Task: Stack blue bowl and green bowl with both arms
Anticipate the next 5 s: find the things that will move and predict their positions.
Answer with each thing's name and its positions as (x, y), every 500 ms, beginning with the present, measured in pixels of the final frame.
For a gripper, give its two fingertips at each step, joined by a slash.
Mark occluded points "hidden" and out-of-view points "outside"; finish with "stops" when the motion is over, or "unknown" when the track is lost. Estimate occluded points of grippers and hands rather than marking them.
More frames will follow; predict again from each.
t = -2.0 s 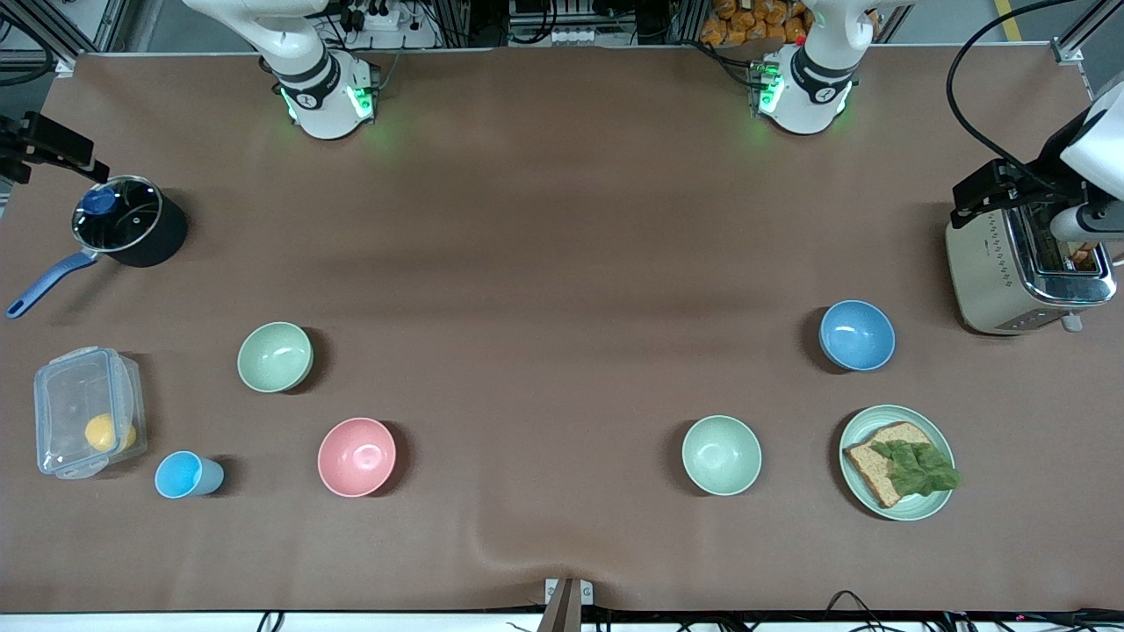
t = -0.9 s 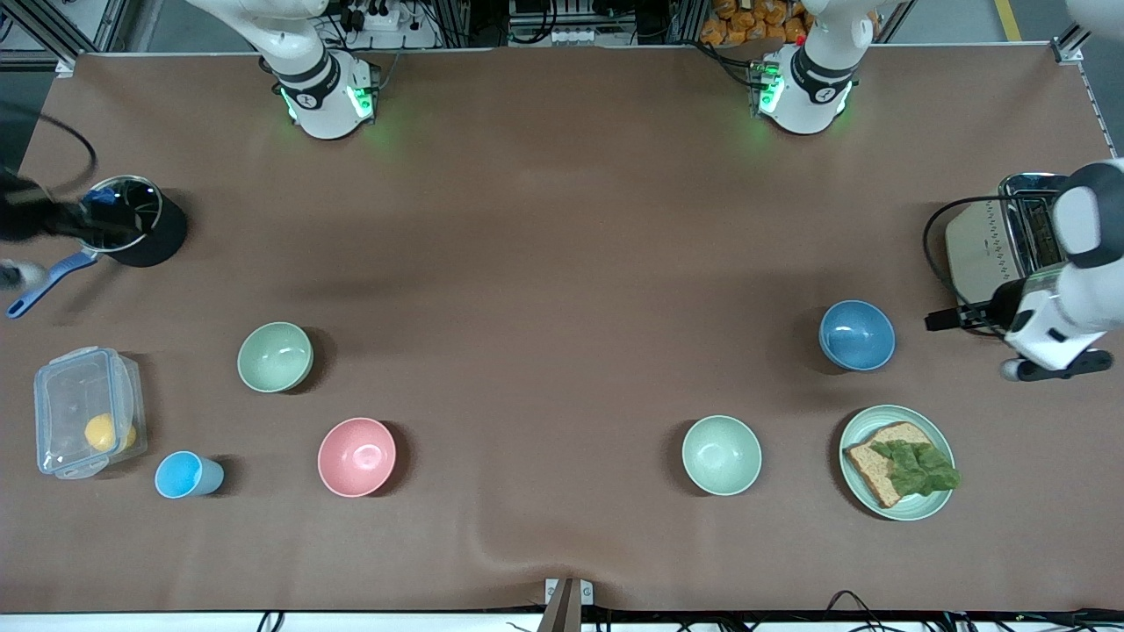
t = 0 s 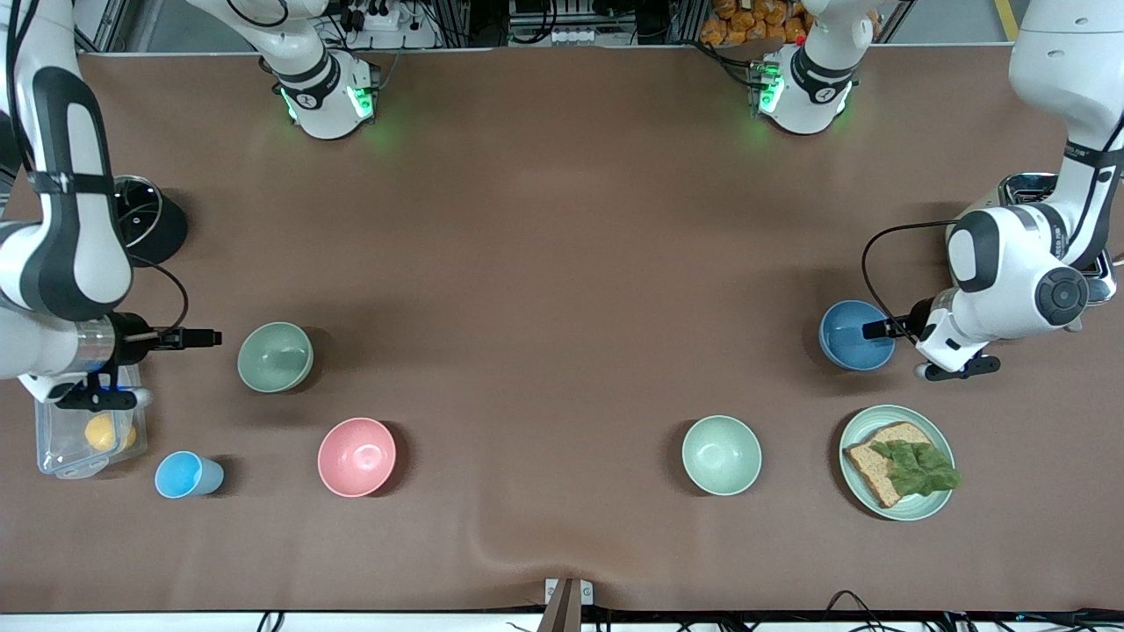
blue bowl: (857, 335) (857, 335) (856, 342) (854, 350) (827, 351) (782, 349) (737, 346) (720, 343) (704, 339) (682, 334) (671, 331)
green bowl: (276, 356) (276, 356) (279, 354) (283, 351) (342, 342) (439, 329) (535, 317) (561, 325) (583, 334) stops
robot's left gripper: (867, 335)/(910, 328) (866, 335)/(901, 329) (879, 335)/(883, 334) (884, 348)/(886, 348) (884, 357)/(886, 357) (831, 356)/(834, 355) (771, 343)/(774, 342) (757, 341)/(760, 341) (751, 339)/(754, 338) (719, 327)/(721, 326) (710, 325)/(712, 324)
robot's right gripper: (171, 340)/(218, 340) (209, 345)/(252, 346) (230, 350)/(268, 351) (264, 350)/(270, 350) (283, 331)/(285, 331) (379, 308)/(381, 309) (514, 297)/(516, 298) (552, 316)/(554, 317) (573, 321)/(575, 322) (576, 320)/(580, 323) (560, 306)/(585, 331)

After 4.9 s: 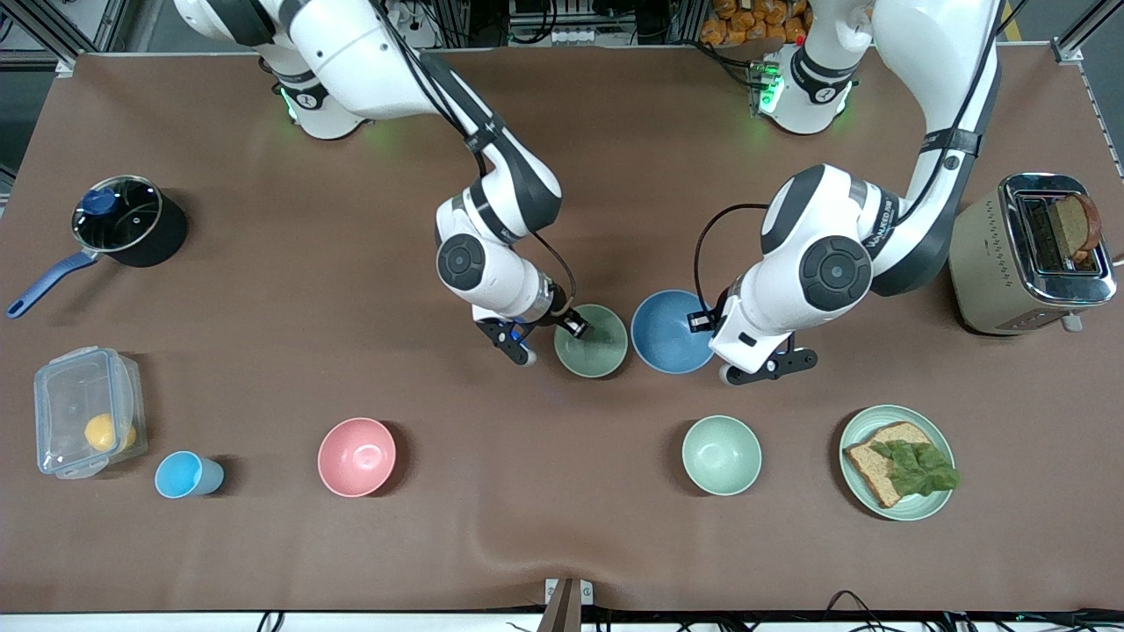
blue bowl: (673, 332) (668, 330) (657, 328) (635, 327) (614, 328) (602, 329) (593, 330) (586, 332) stops
robot's left gripper: (710, 325)/(712, 324) (704, 324)/(707, 323) (694, 320)/(696, 319) (669, 316)/(672, 315) (649, 320)/(652, 319) (637, 323)/(640, 322) (626, 322)/(629, 322) (619, 324)/(622, 323) (615, 324)/(618, 324) (611, 324)/(613, 324) (603, 331)/(624, 325)
robot's right gripper: (568, 311)/(589, 329) (517, 310)/(539, 353) (502, 335)/(517, 380) (510, 346)/(522, 389) (522, 339)/(535, 382) (529, 341)/(541, 383) (532, 341)/(544, 383) stops

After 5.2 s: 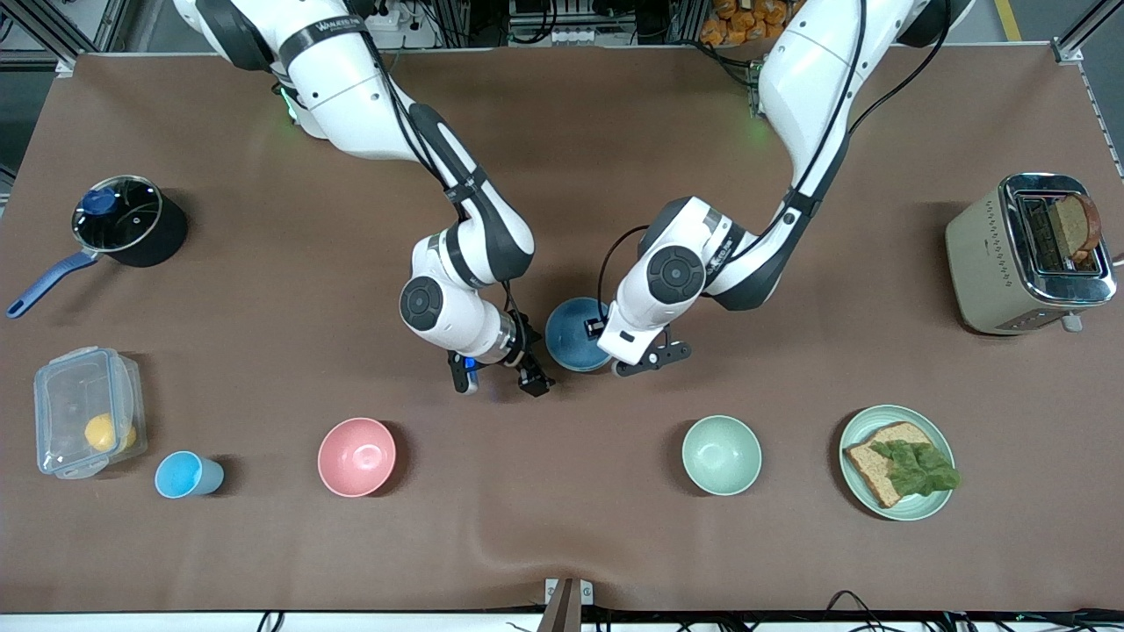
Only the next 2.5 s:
robot's left gripper: (598, 336)/(629, 327) (642, 363)/(689, 346) (722, 354)/(777, 337) (826, 330)/(887, 311) (909, 307)/(977, 293) (949, 279)/(1021, 270)
robot's right gripper: (539, 341)/(552, 383) (540, 343)/(553, 384) (532, 337)/(550, 379) (465, 333)/(494, 373) (284, 321)/(326, 345) (146, 269)/(208, 269)

